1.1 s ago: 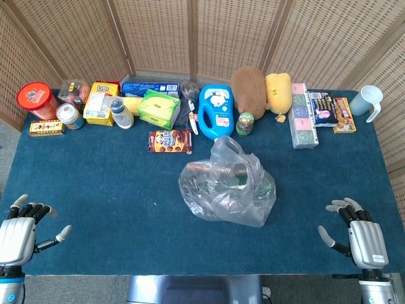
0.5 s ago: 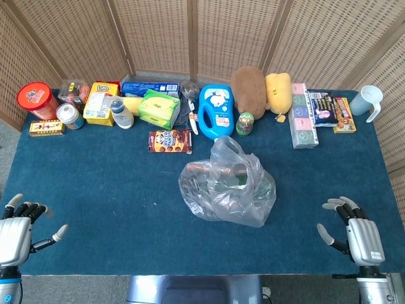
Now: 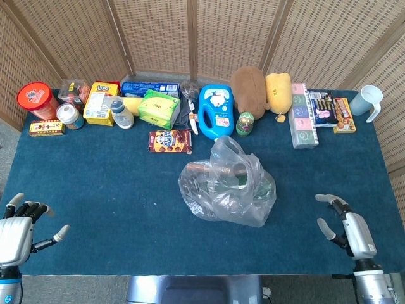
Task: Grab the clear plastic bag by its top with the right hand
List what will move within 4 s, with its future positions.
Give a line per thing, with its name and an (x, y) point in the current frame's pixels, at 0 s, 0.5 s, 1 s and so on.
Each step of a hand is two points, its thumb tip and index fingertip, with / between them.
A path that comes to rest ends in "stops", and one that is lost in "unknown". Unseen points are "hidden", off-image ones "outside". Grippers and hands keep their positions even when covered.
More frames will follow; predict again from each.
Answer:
clear plastic bag: (228, 185) (228, 185) (228, 185) (227, 185) (227, 184) (227, 183) (225, 184) (224, 178) (222, 174)
left robot hand: (68, 226)/(53, 215) (71, 225)/(56, 214) (75, 222)/(60, 212) (74, 221)/(59, 212) (72, 220)/(57, 212) stops
right robot hand: (319, 219)/(316, 198) (308, 198)/(294, 184) (283, 189)/(273, 177) (264, 186)/(253, 173) (245, 184)/(234, 172) (232, 172)/(217, 168) (229, 167)/(209, 168) (241, 144)/(210, 148) (261, 123)/(223, 134)

